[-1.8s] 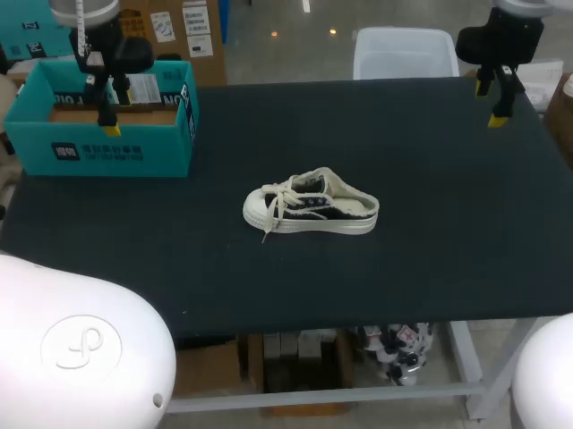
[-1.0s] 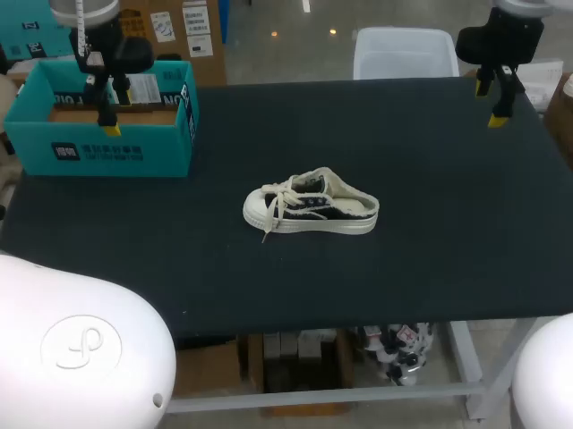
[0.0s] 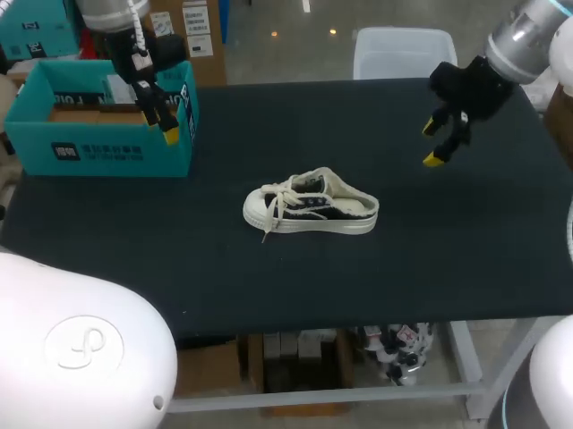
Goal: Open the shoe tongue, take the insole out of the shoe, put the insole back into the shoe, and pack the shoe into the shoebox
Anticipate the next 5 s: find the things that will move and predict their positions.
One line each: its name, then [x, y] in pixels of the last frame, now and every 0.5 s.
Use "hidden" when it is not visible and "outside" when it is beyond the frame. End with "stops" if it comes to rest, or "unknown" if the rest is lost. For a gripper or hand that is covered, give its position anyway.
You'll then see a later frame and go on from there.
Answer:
robot's left gripper: [163, 126] [183, 143] [188, 146] [213, 147] [227, 156] [233, 159] [243, 162] [251, 161] [277, 157] [301, 168] [311, 171]
robot's right gripper: [431, 144] [405, 169] [400, 176] [387, 189] [384, 199] [372, 207] [364, 213] stops

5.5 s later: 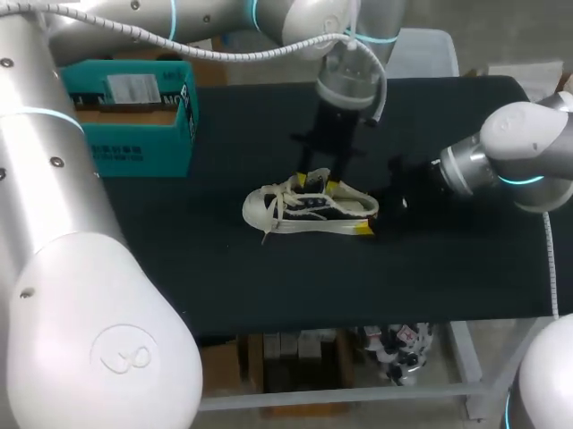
robot's left gripper: [315, 180] [315, 178] [285, 176] [266, 183] [253, 189] [274, 166] [298, 159] [302, 160] [307, 181] [314, 193] [314, 208]

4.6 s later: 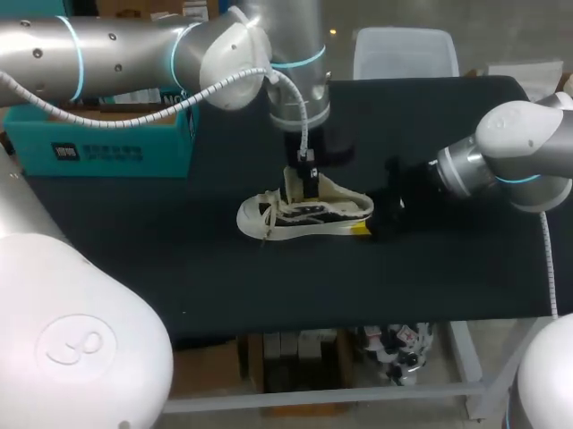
blue and white insole: [309, 215] [309, 215] [309, 216] [309, 216] [309, 216] [309, 215] [309, 213] [309, 209] [313, 198] [322, 179] [326, 159]
robot's left gripper: [314, 197] [315, 209] [317, 217] [316, 219] [313, 217] [315, 216] [316, 208] [316, 203] [323, 184] [326, 166] [330, 145]

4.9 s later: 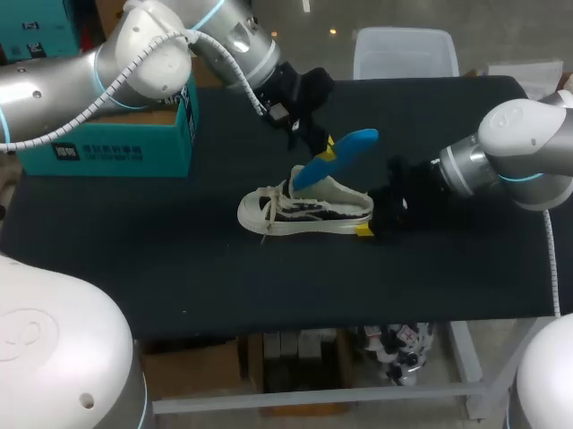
blue and white insole: [328, 164] [319, 137] [275, 133] [231, 149] [200, 163] [182, 173] [178, 177] [185, 163] [195, 145] [202, 138] [208, 138]
robot's left gripper: [331, 150] [315, 125] [270, 122] [227, 138] [194, 153] [176, 163] [172, 167] [180, 155] [189, 135] [195, 126] [199, 128]
robot's right gripper: [362, 216] [386, 185] [368, 150] [339, 156] [326, 164] [319, 172] [317, 174] [321, 169] [321, 171] [321, 178] [323, 183]

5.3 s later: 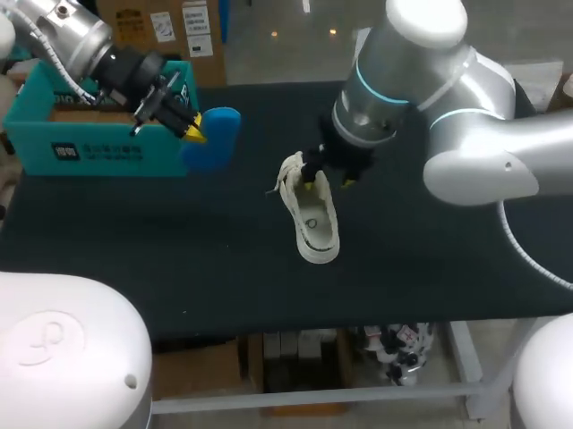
blue and white insole: [211, 141] [220, 150] [228, 158] [243, 173] [258, 189] [272, 201] [285, 203] [292, 209] [299, 211] [304, 213] [304, 215]
robot's left gripper: [202, 131] [219, 150] [218, 151] [229, 159] [246, 183] [260, 195] [272, 195] [280, 204] [287, 206] [291, 206] [284, 203]
robot's right gripper: [329, 181] [348, 178] [351, 180] [349, 183] [354, 196] [350, 199] [343, 211] [338, 216] [332, 214] [326, 212] [325, 211]

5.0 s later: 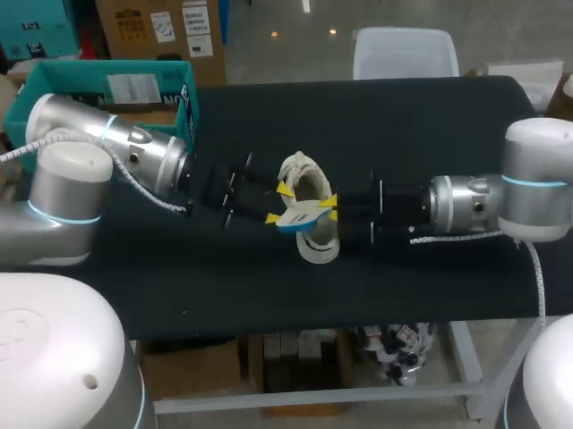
robot's left gripper: [284, 203] [291, 208] [294, 213] [294, 212] [296, 210] [299, 210] [301, 207] [301, 209] [300, 209] [295, 210] [299, 213]

